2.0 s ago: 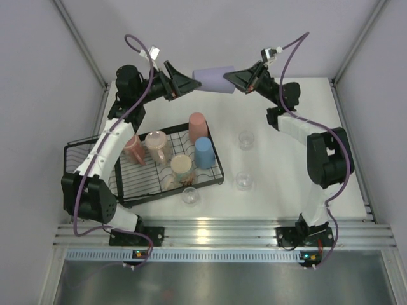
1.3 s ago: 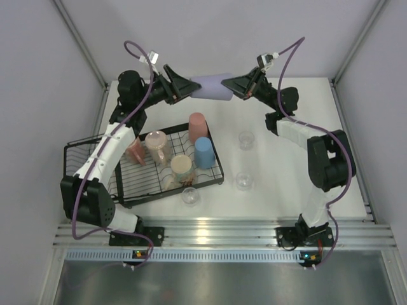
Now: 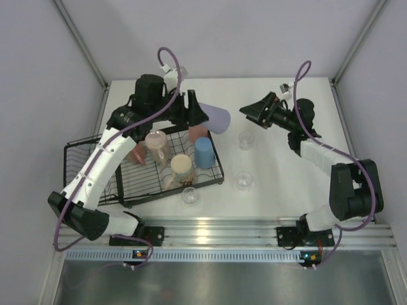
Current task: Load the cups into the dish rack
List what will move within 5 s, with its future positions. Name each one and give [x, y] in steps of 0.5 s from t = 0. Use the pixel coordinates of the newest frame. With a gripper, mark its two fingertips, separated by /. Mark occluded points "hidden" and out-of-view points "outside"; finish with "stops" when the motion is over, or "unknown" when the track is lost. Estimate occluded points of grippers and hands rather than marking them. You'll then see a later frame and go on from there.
lavender plastic cup: [212, 118] [215, 142] [215, 158] [212, 162] [208, 165] stops
robot's left gripper: [193, 116]/[207, 118] [200, 139]/[215, 147] [202, 153]/[216, 162] [199, 154]/[213, 163] [197, 154]/[212, 164] [199, 159]/[212, 169] [198, 159]/[213, 170] [200, 142]/[220, 155] [192, 115]/[212, 121] [171, 126]/[190, 133] [167, 134]/[186, 140]
robot's right gripper: [241, 109]/[247, 116] [251, 112]/[264, 118] [253, 114]/[266, 119] [253, 116]/[266, 121] [253, 116]/[266, 121] [253, 116]/[266, 121] [254, 117]/[269, 122] [258, 112]/[274, 119] [252, 129]/[262, 129] [250, 138]/[254, 138] [254, 136]/[254, 136]

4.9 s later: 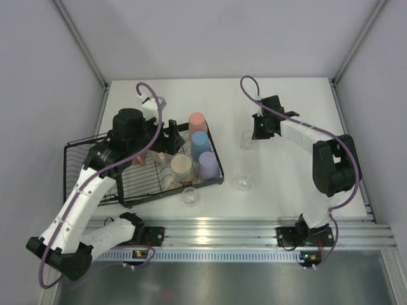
small clear glass: [248, 140] [244, 101] [244, 97] [239, 100] [233, 103] [231, 104] [230, 105] [220, 110] [175, 108] hidden hidden
robot's left gripper: [164, 135]/[184, 141] [191, 109]/[205, 110] [211, 98]/[218, 94] [222, 100]/[226, 94] [227, 105]/[229, 101] [227, 106]/[229, 103] [226, 107]/[229, 104] [217, 110]/[223, 108] [174, 107]/[186, 105] [103, 136]/[117, 130] [80, 151]/[92, 142]
robot's right gripper: [254, 138]/[254, 138] [250, 99]/[251, 99] [251, 91]/[251, 91] [243, 96]/[243, 96] [237, 99]/[237, 98] [234, 100]/[234, 99] [232, 101]/[232, 101] [227, 111]/[227, 106] [231, 113]/[236, 110] [236, 116]/[247, 115] [233, 120]/[243, 119]

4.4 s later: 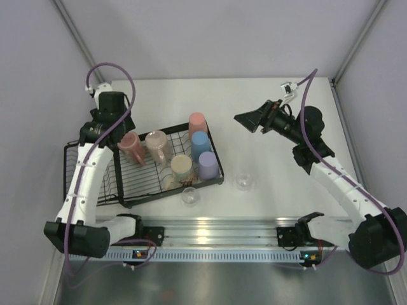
small clear glass: [244, 180] [244, 180] [244, 180] [244, 180] [244, 180] [244, 180] [244, 180] [244, 180] [244, 180] [247, 177] [253, 141]
robot's left gripper: [110, 129]/[124, 124] [83, 149]/[94, 140] [85, 155]/[95, 145] [87, 159]/[96, 150] [88, 159]/[97, 149] [86, 160]/[101, 147] [77, 141]/[94, 125] [129, 118]/[147, 109] [162, 114]/[176, 109] [165, 113]/[177, 109] [172, 112]/[179, 106]
robot's right gripper: [236, 115]/[247, 113] [233, 120]/[243, 119] [231, 124]/[240, 123] [230, 125]/[240, 123] [231, 126]/[241, 125] [232, 127]/[244, 126] [244, 123]/[258, 128] [254, 149]/[259, 151] [249, 168]/[257, 168] [252, 178]/[255, 177] [258, 140]/[259, 140]

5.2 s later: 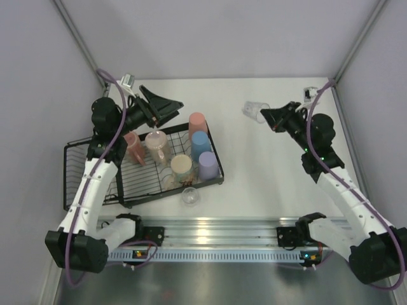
small clear glass: [256, 111] [246, 103] [241, 109] [240, 115] [224, 114] [176, 115] [116, 135] hidden hidden hidden hidden
robot's left gripper: [179, 111]/[182, 103] [216, 115]/[216, 107] [233, 114]/[233, 108] [237, 112]/[238, 109] [230, 115]/[234, 112] [153, 103]/[164, 97] [97, 136]/[106, 125] [87, 158]/[94, 145] [84, 170]/[88, 157] stops
robot's right gripper: [262, 110]/[263, 110] [250, 98]/[250, 98] [243, 105]/[243, 104] [241, 110]/[241, 109] [235, 121]/[239, 116] [243, 118]/[256, 120] [252, 120]/[267, 123] [249, 124]/[265, 128] [247, 128]/[263, 132] stops

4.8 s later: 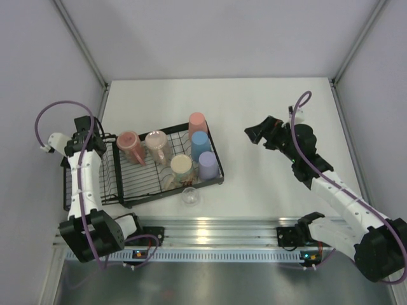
robot's left gripper: [84, 172]/[88, 159] [87, 172]/[91, 160] [88, 173]/[92, 161] [88, 175]/[93, 158] [85, 168]/[91, 147] [95, 140]/[105, 120] [113, 132]/[123, 115] [116, 131]/[126, 114] [117, 130]/[127, 114] [118, 129]/[128, 113] [119, 125]/[130, 110]
robot's right gripper: [247, 129]/[263, 133] [246, 129]/[263, 133] [246, 131]/[262, 135] [241, 134]/[258, 135] [228, 154]/[240, 153] [207, 179]/[215, 177] [190, 195]/[197, 193] [192, 197]/[198, 195] [193, 190]/[198, 188] [196, 190]/[202, 188] [201, 192]/[202, 192]

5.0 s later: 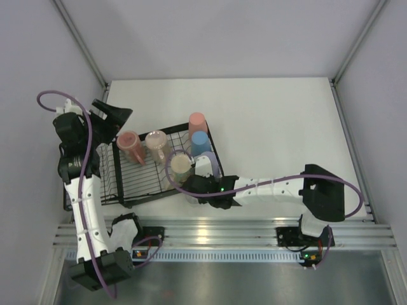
small clear glass: [193, 195] [194, 178] [206, 119] [203, 107] [205, 106] [204, 106] [183, 104] [135, 121] hidden hidden hidden
robot's left gripper: [120, 125]/[130, 110] [132, 117]/[138, 105] [161, 110]/[162, 100] [193, 105]/[190, 98] [194, 103]/[191, 98] [205, 107]/[203, 105] [186, 105]/[191, 101] [128, 123]/[138, 113] [96, 157]/[106, 144] [95, 166]/[103, 153] [97, 169]/[104, 156]
robot's right gripper: [201, 192]/[201, 192] [204, 174]/[204, 174] [219, 115]/[219, 115] [213, 101]/[213, 101] [216, 98]/[216, 98] [213, 101]/[213, 101] [214, 114]/[219, 113] [225, 119]/[237, 116] [223, 125]/[236, 122] [223, 130]/[236, 127] [226, 131]/[239, 127]

